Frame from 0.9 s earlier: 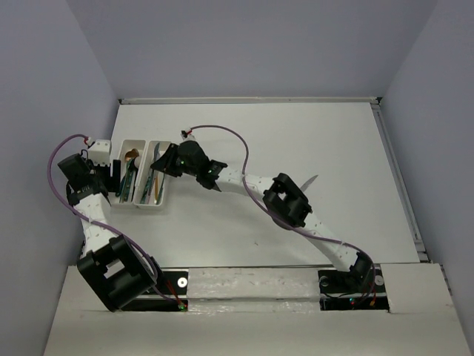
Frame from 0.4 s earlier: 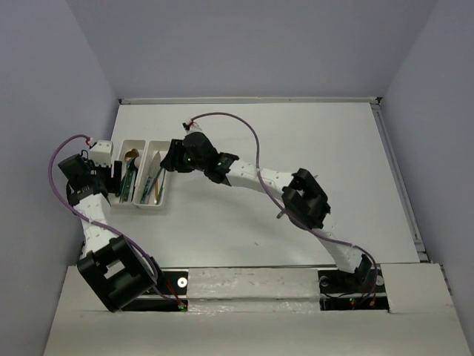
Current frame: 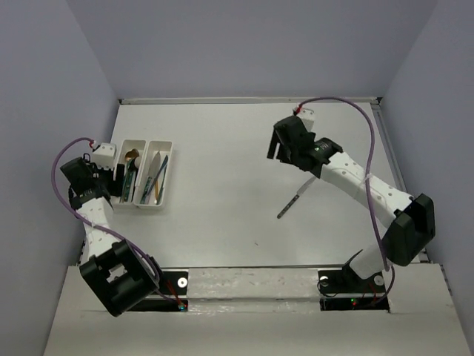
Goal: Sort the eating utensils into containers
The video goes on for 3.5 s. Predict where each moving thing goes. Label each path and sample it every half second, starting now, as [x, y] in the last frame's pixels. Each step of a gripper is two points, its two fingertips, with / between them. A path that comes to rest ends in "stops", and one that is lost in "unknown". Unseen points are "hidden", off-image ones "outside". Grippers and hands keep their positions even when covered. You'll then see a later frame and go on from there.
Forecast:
steel knife with dark handle: [298, 196] [298, 196] [290, 191] [271, 178] [179, 156] [156, 162] [156, 178] [156, 178]
robot's right gripper: [269, 154]/[289, 158] [282, 194]/[302, 196] [288, 195]/[288, 195] [280, 189]/[280, 189] [166, 149]/[166, 149] [153, 168]/[156, 169] [151, 166]/[160, 166] [267, 138]/[283, 141]

